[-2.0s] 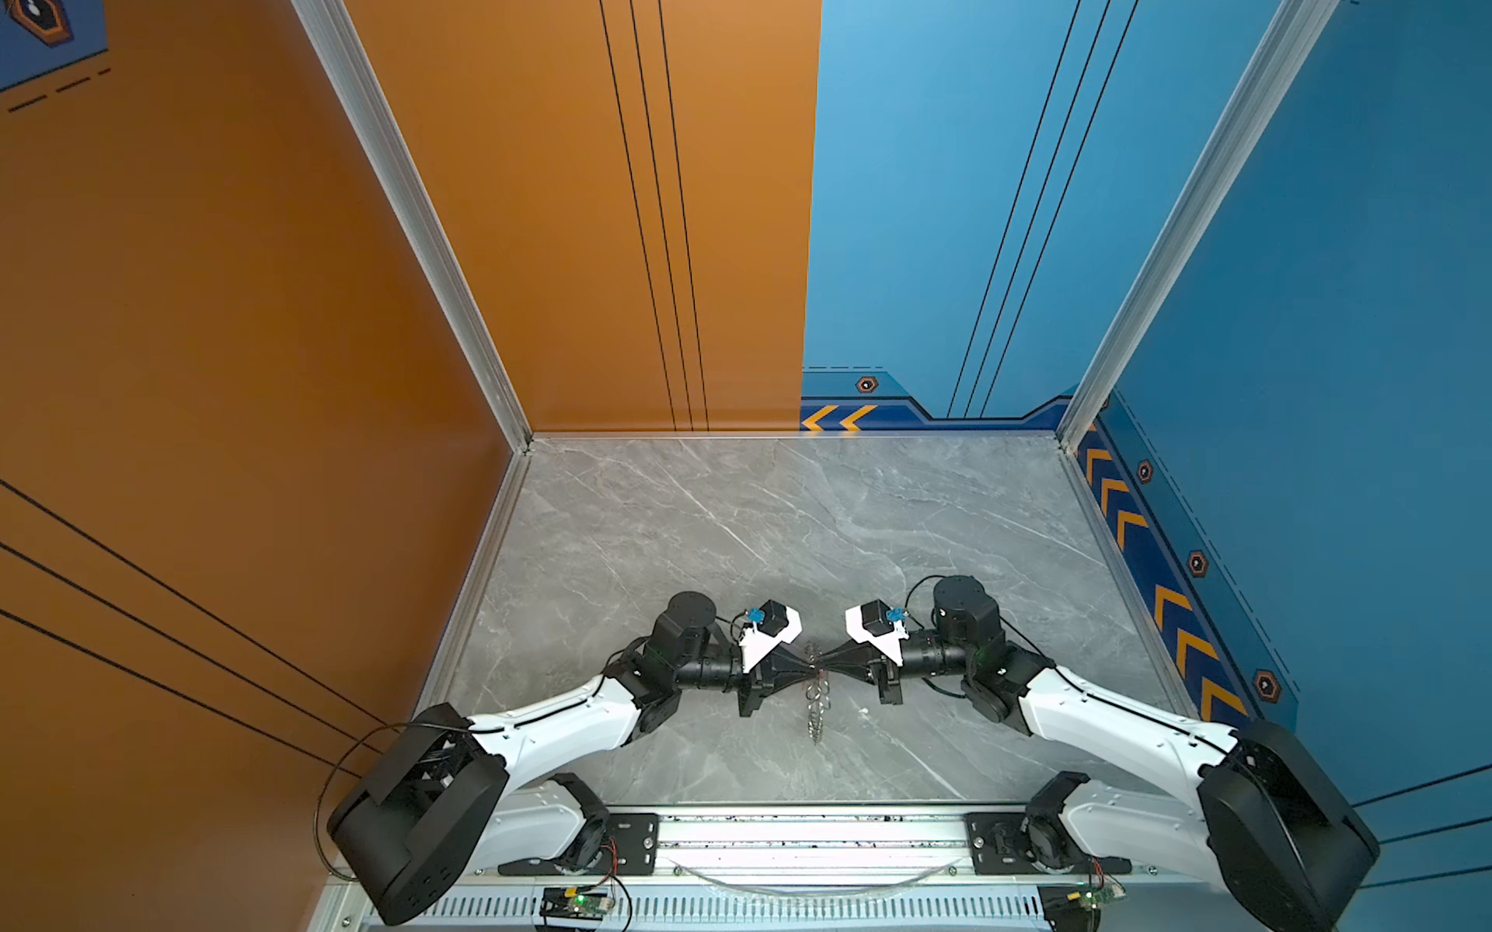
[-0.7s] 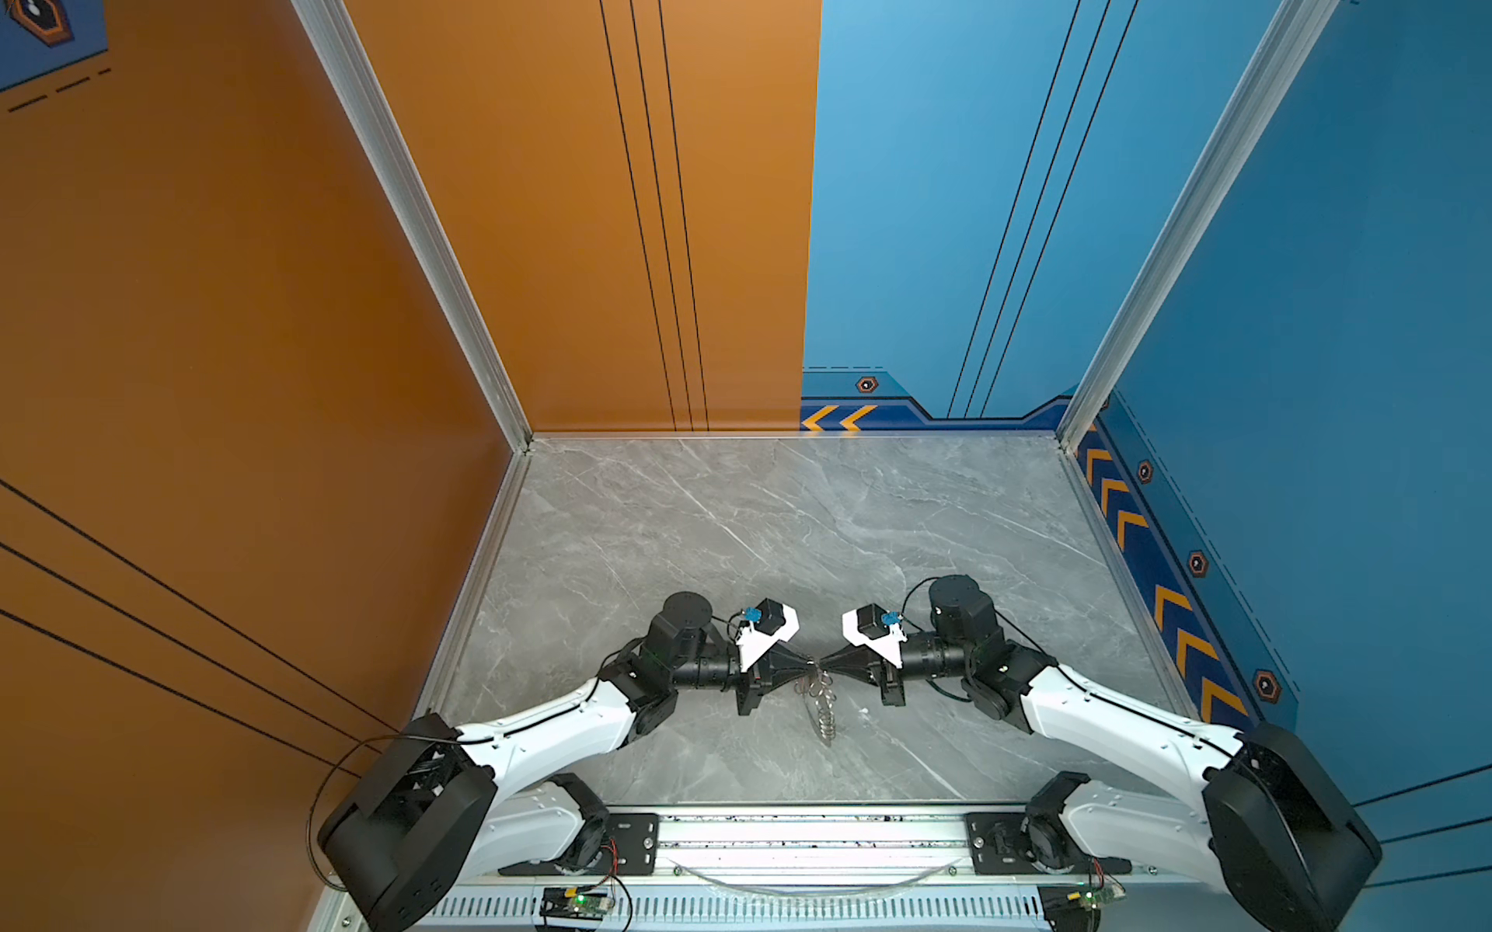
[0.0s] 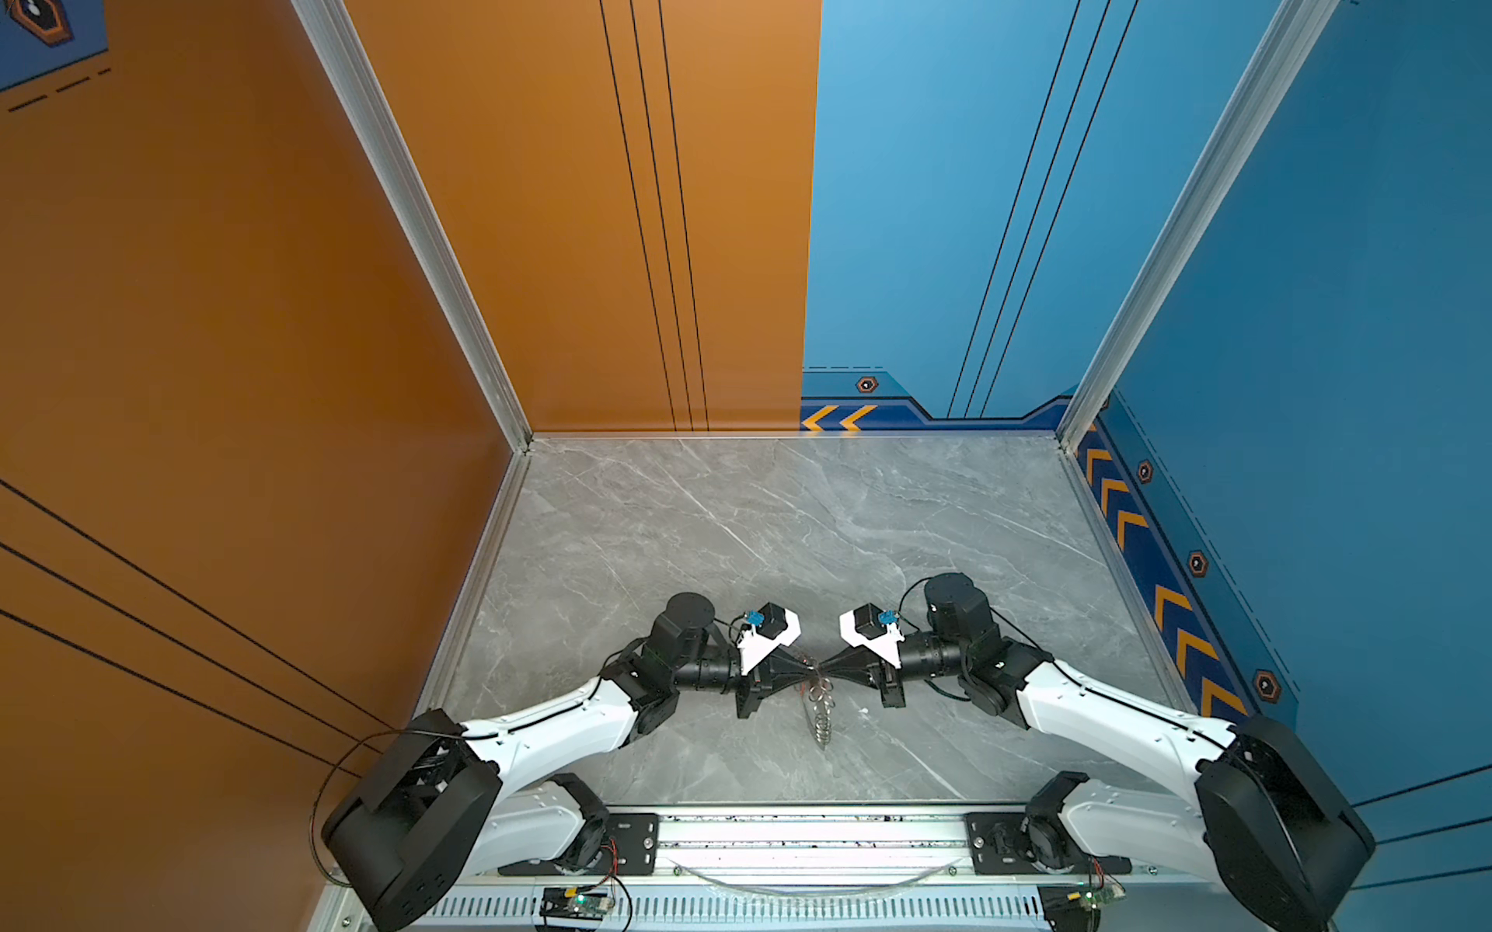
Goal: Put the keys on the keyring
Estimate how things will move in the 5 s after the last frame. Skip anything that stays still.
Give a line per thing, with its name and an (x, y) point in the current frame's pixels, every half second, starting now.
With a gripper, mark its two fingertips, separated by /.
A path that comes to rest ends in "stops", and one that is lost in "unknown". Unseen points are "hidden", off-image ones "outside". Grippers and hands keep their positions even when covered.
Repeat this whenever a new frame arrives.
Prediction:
key with red tag: (811, 685) (815, 679) (818, 672) (821, 669) hidden (870, 676) hidden hidden hidden hidden hidden
robot's right gripper: (820, 671)/(820, 671) (820, 672)/(820, 672) (818, 675)/(818, 675) (840, 637)/(840, 637) (870, 657)/(870, 657) (852, 648)/(864, 641) (817, 674)/(820, 661) (815, 684)/(817, 674) stops

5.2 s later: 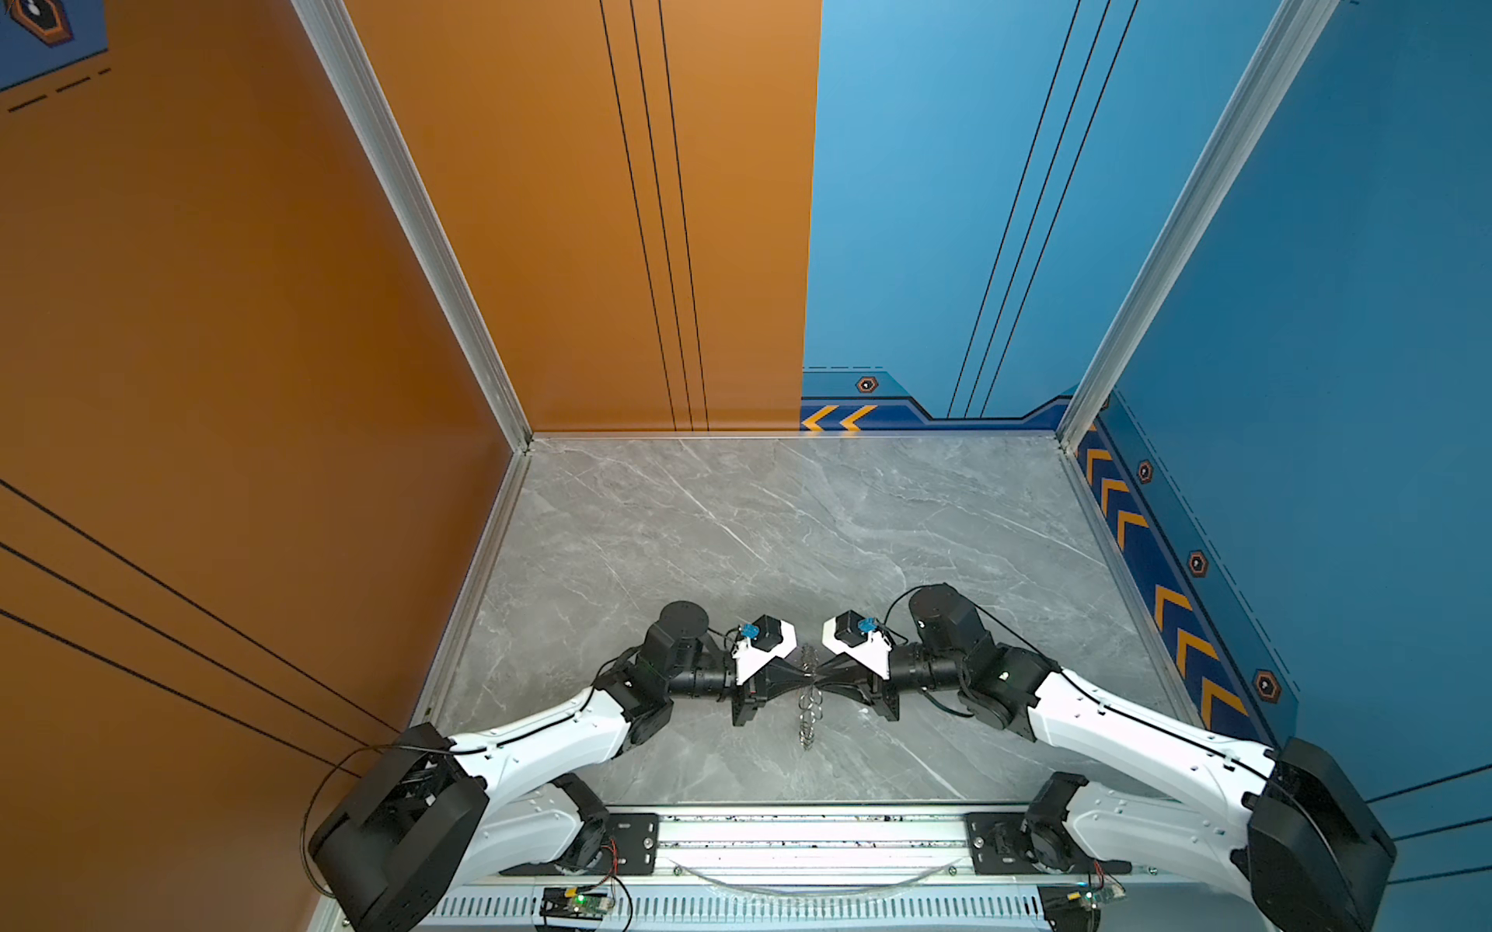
metal keyring with small rings: (809, 704) (809, 699) (813, 701) (814, 699) (815, 688) (810, 679) stops
robot's left gripper: (811, 681)/(811, 681) (812, 679)/(812, 679) (811, 673)/(812, 681) (811, 674)/(811, 676) (807, 663)/(807, 664) (796, 646)/(796, 647) stops
robot's right gripper: (816, 685)/(817, 674) (815, 682)/(815, 678) (816, 678)/(816, 678) (817, 674)/(817, 673) (824, 658)/(828, 647) (888, 640)/(902, 638) (890, 675)/(911, 677) (882, 662)/(905, 666) (885, 669)/(903, 671) (888, 680)/(903, 681) (887, 683)/(908, 684)

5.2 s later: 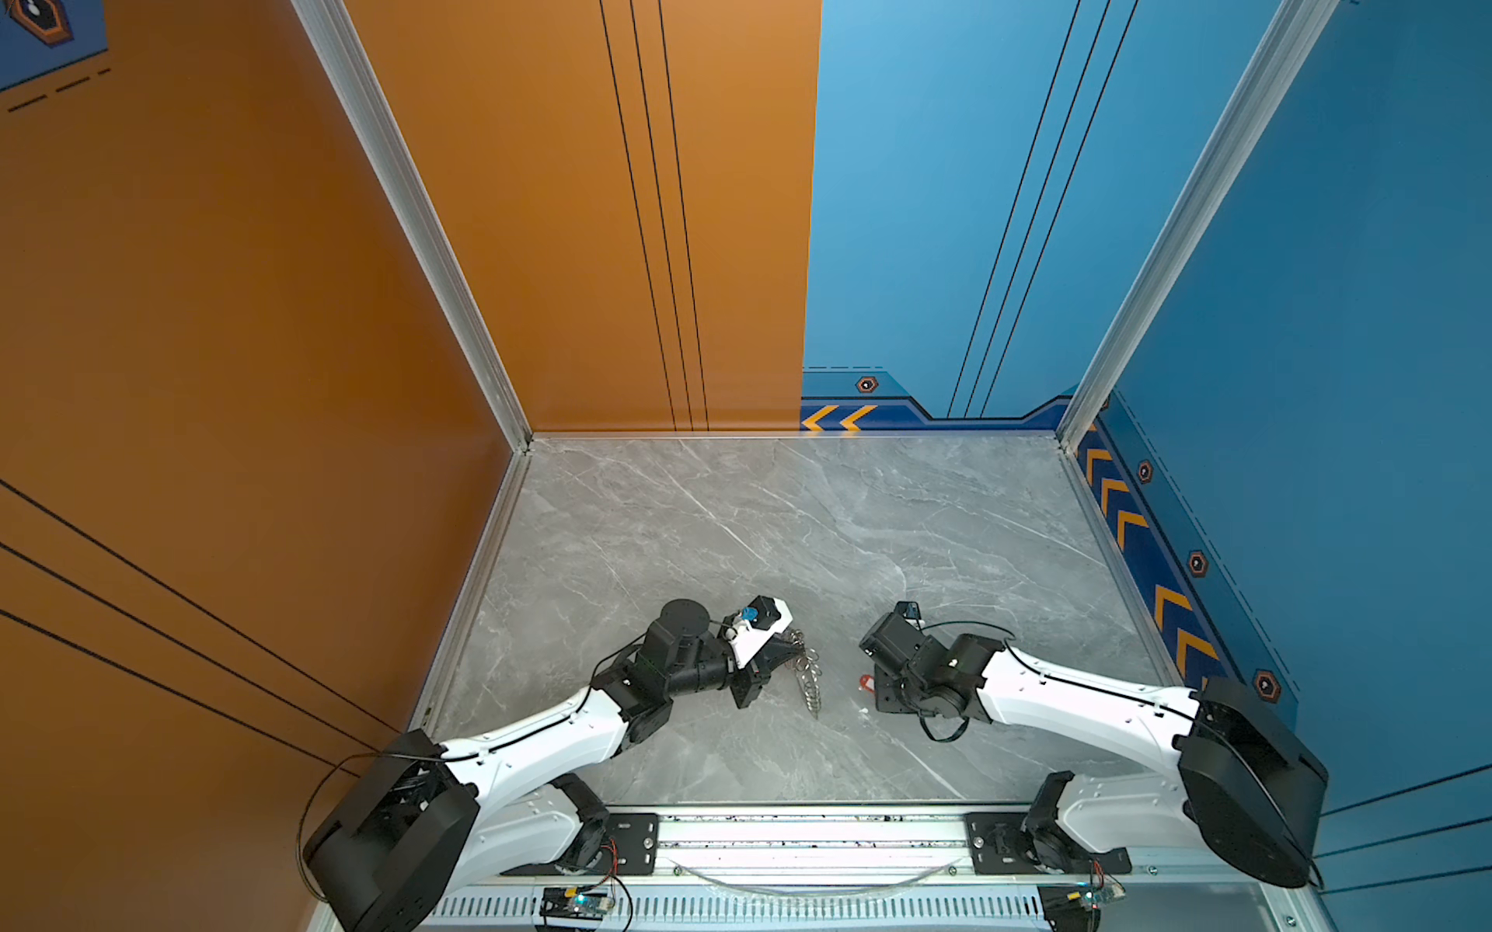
key with red tag: (870, 683) (870, 678) (866, 678) (863, 678) (861, 678) (860, 678) hidden (828, 648) (823, 647) (814, 645) (807, 643)
robot's right gripper: (884, 689)/(904, 690) (876, 694)/(902, 693) (865, 693)/(878, 691) (874, 683)/(893, 679) (874, 694)/(884, 691) (873, 689)/(878, 688) (877, 684)/(878, 684) (850, 639)/(850, 639) (825, 632)/(825, 631) (815, 642)/(815, 641) (818, 643)/(818, 643)

